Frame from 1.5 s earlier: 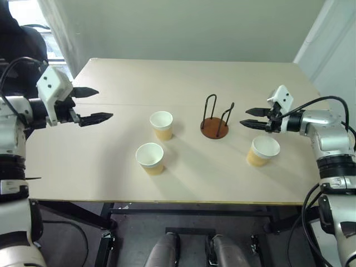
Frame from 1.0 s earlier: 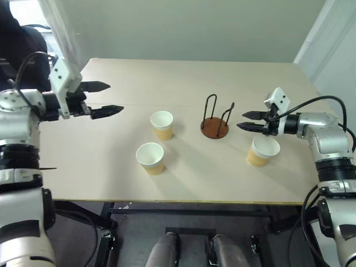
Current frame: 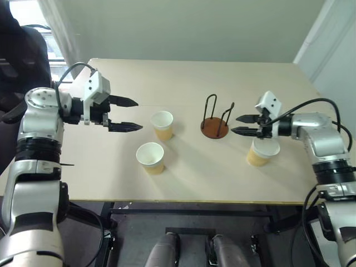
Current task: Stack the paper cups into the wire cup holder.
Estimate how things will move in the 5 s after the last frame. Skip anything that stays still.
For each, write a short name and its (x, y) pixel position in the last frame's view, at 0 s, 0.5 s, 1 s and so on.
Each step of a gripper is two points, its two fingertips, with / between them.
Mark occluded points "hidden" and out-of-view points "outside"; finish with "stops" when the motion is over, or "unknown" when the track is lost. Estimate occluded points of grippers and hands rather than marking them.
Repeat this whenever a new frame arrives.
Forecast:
wire cup holder with wooden base: (216, 120) (215, 119) (215, 118) (214, 117) (213, 117) (212, 117) (215, 118) (203, 132) (199, 137) stops
left gripper: (139, 105)/(143, 127) (136, 102)/(141, 125) (133, 100)/(138, 124) (131, 99)/(137, 123) (130, 100)/(136, 124) (128, 100)/(134, 124) (127, 100)/(133, 123) (128, 103)/(133, 126) (129, 104)/(134, 127) (130, 105)/(134, 129) (131, 106)/(135, 129)
right gripper: (235, 120)/(231, 130) (229, 115)/(224, 126) (223, 111)/(218, 122) (219, 110)/(214, 121) (218, 114)/(210, 125) (217, 122)/(215, 125) (220, 124)/(219, 126) (212, 134)/(211, 137) (208, 138)/(207, 142) (209, 138)/(208, 142) (211, 137)/(210, 141)

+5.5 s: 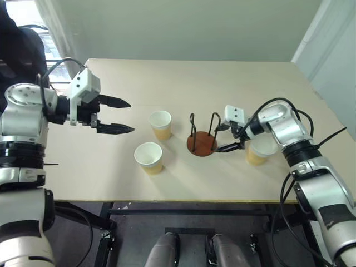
yellow and white paper cup: (262, 150) (262, 150) (262, 150) (263, 150) (264, 151) (263, 143) (259, 123) (236, 93) (218, 98) (217, 103) (216, 108)
left gripper: (131, 106)/(135, 129) (136, 103)/(139, 127) (148, 102)/(150, 124) (152, 97)/(154, 121) (150, 99)/(151, 124) (147, 103)/(148, 128) (147, 106)/(147, 130) (149, 107)/(150, 131) (150, 108)/(151, 131) (149, 108)/(150, 131) (147, 107)/(148, 131)
right gripper: (214, 131)/(214, 151) (236, 112)/(233, 133) (267, 129)/(270, 155) (268, 137)/(273, 163) (266, 148)/(272, 168) (266, 147)/(269, 156) (265, 129)/(264, 133) (244, 97)/(242, 105) (227, 101)/(224, 110) (226, 106)/(223, 114) (224, 111)/(222, 119)

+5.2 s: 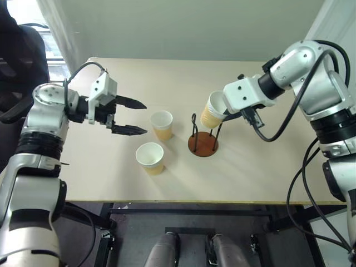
yellow and white paper cup: (216, 110) (209, 125) (205, 133) stops
yellow and white paper cup: (162, 126) (162, 126) (162, 126) (162, 126) (162, 126) (162, 126) (163, 125) (166, 120) (158, 119) (162, 97) (185, 82)
left gripper: (147, 107)/(147, 131) (144, 107)/(145, 131) (141, 104)/(140, 128) (143, 103)/(136, 127) (150, 111)/(141, 133) (156, 115)/(146, 135) (161, 120)/(151, 134) (161, 121)/(157, 126) (151, 120)/(150, 122) (157, 99)/(155, 102) (178, 85)/(175, 88)
right gripper: (224, 113)/(222, 121) (224, 96)/(224, 112) (237, 80)/(234, 101) (255, 78)/(249, 96) (260, 74)/(254, 92) (261, 74)/(254, 92) (261, 73)/(254, 92) (263, 73)/(256, 93) (271, 81)/(264, 99) (278, 88)/(272, 105) (284, 93)/(278, 110)

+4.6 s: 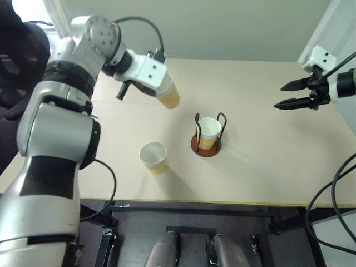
yellow and white paper cup: (164, 91) (191, 79) (204, 81) (208, 92) (210, 99) (210, 106) (210, 113) (209, 115) (204, 115) (203, 122) (204, 130)
left gripper: (159, 94)/(156, 97) (182, 83)/(180, 86) (196, 84)/(193, 88) (200, 94)/(198, 98) (202, 101)/(199, 104) (202, 106)/(199, 110) (201, 112)/(199, 116) (200, 115)/(198, 118) (195, 113)/(193, 116) (189, 102)/(180, 115) (184, 90)/(165, 115)
right gripper: (280, 90)/(273, 106) (285, 94)/(279, 111) (287, 97)/(282, 113) (283, 100)/(279, 116) (280, 97)/(277, 113) (279, 95)/(278, 112) (280, 97)/(279, 114) (280, 97)/(280, 114) (283, 97)/(282, 114) (282, 103)/(282, 120) (281, 111)/(280, 129)

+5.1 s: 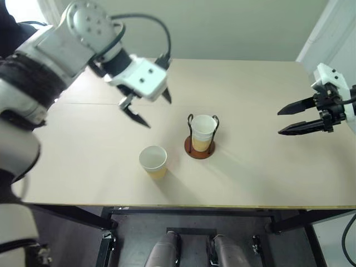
yellow and white paper cup: (153, 161) (153, 161) (153, 161) (153, 161) (153, 161) (156, 152) (170, 106) (184, 86) (197, 95) (204, 104) (204, 111)
left gripper: (171, 104)/(151, 128) (158, 130)/(133, 149) (151, 149)/(124, 165) (153, 157)/(126, 172) (146, 162)/(139, 166) (147, 155)/(145, 158) (164, 112)/(161, 114) (178, 93)/(175, 96) (190, 101)/(188, 104) (196, 109)/(194, 112) (197, 112)/(193, 117)
right gripper: (277, 114)/(278, 132) (276, 110)/(277, 128) (275, 107)/(276, 126) (273, 108)/(274, 126) (271, 107)/(270, 125) (267, 101)/(268, 119) (267, 101)/(269, 120) (270, 102)/(272, 121) (272, 102)/(275, 121) (274, 105)/(276, 124) (274, 105)/(277, 125)

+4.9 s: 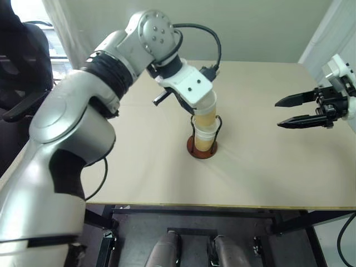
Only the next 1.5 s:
yellow and white paper cup: (204, 108) (206, 121) (202, 126) (200, 126)
left gripper: (196, 113)/(194, 116) (203, 110)/(191, 121) (187, 90)/(179, 113) (140, 78)/(147, 101)
right gripper: (274, 105)/(277, 125) (275, 106)/(278, 126) (274, 106)/(275, 125) (264, 106)/(265, 125)

